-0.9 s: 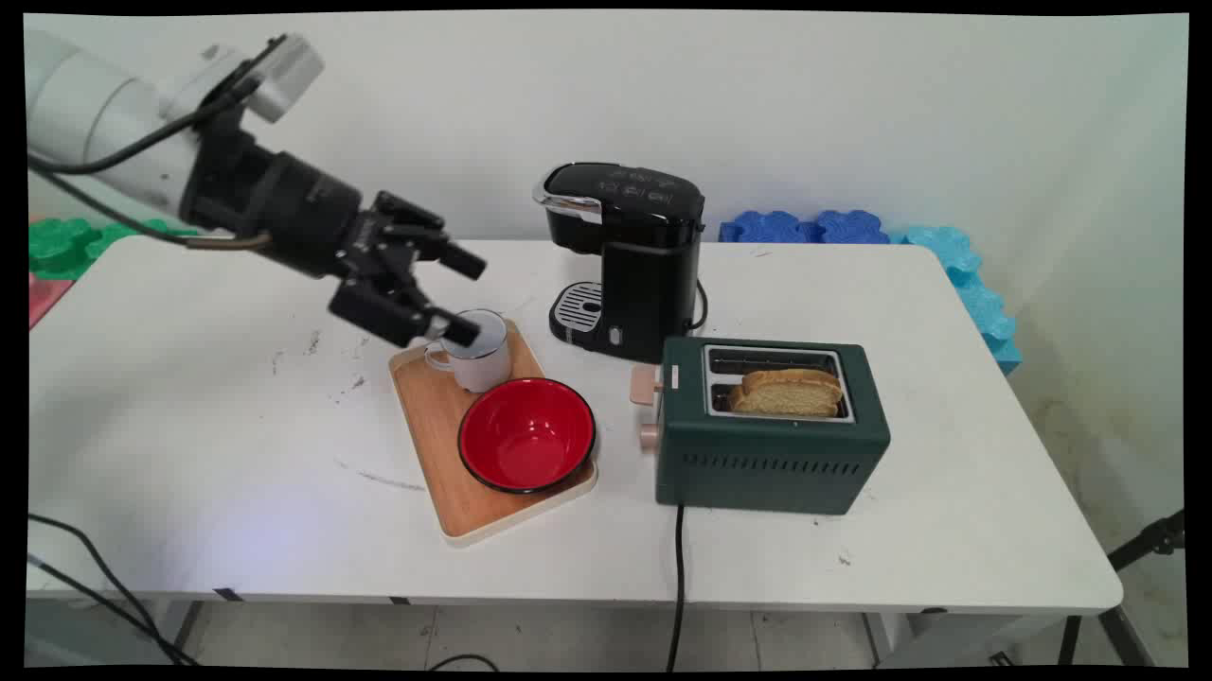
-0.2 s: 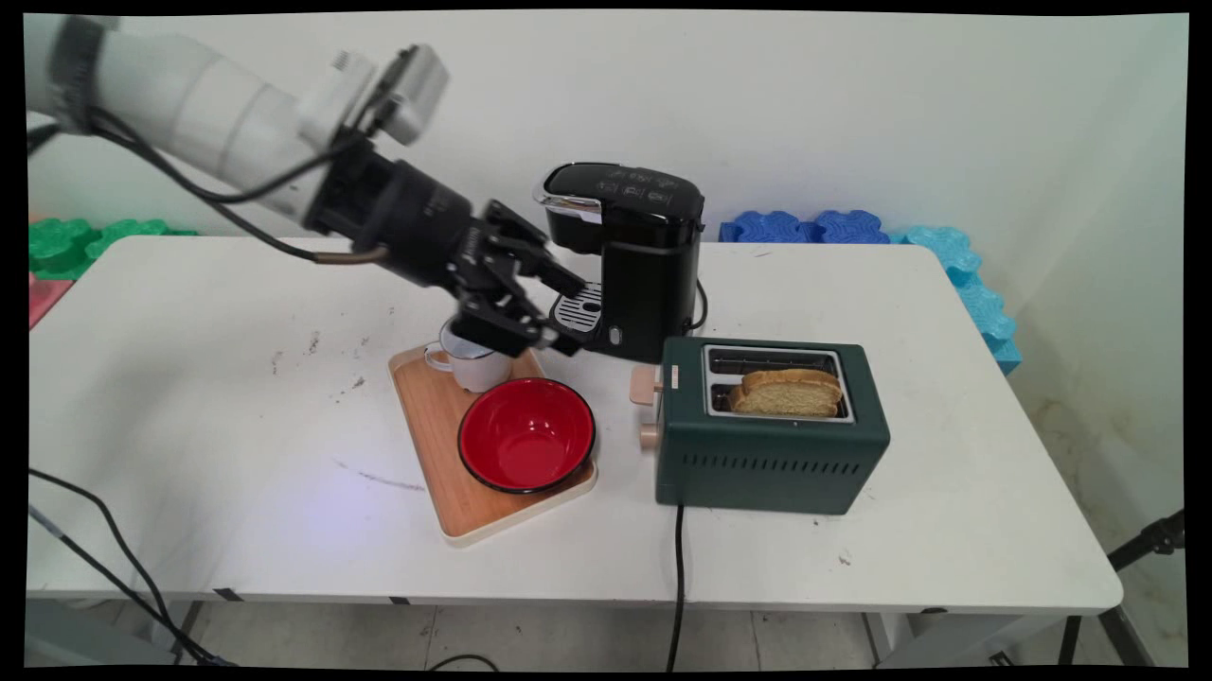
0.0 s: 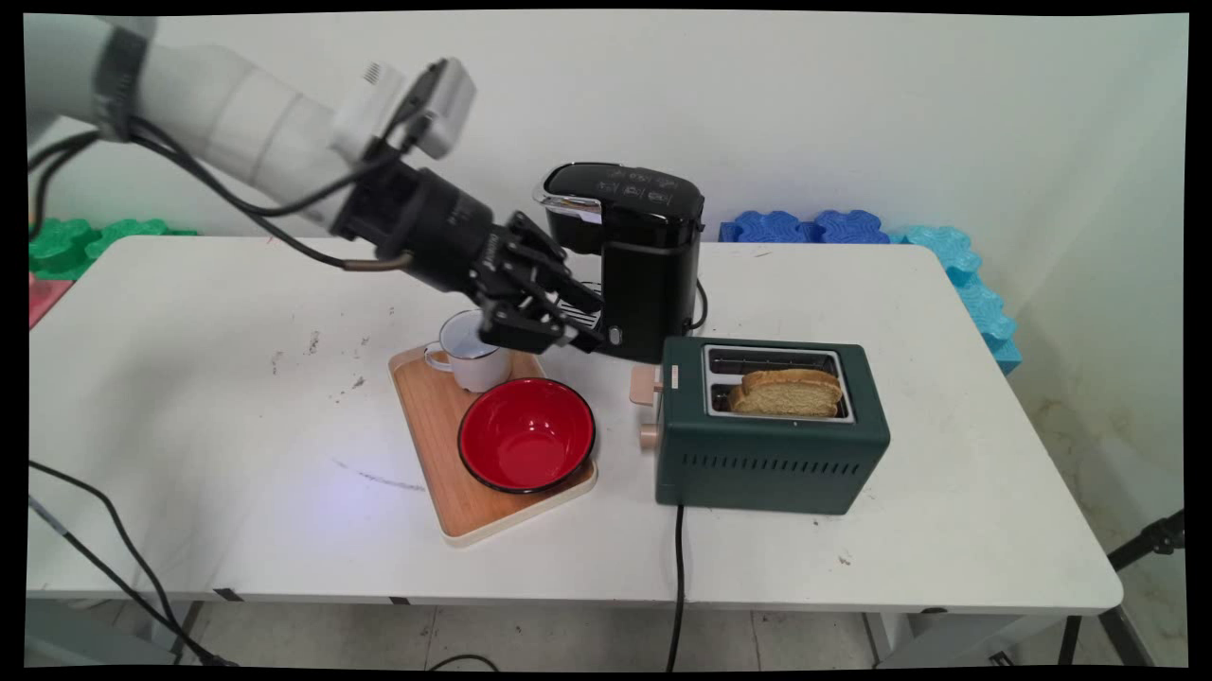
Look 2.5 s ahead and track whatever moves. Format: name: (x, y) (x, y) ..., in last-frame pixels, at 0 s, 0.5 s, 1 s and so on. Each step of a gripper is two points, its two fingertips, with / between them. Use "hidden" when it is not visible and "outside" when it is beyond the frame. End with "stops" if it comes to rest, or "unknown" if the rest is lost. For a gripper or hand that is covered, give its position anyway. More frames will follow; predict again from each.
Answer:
copper toaster lever: (644, 384) (644, 384) (644, 384) (644, 387) (644, 397) (644, 410)
robot gripper: (598, 344)/(600, 303) (622, 345)/(624, 337) (633, 376)/(636, 369) (641, 388)/(645, 380) (645, 400)/(649, 392) (644, 411)/(648, 403)

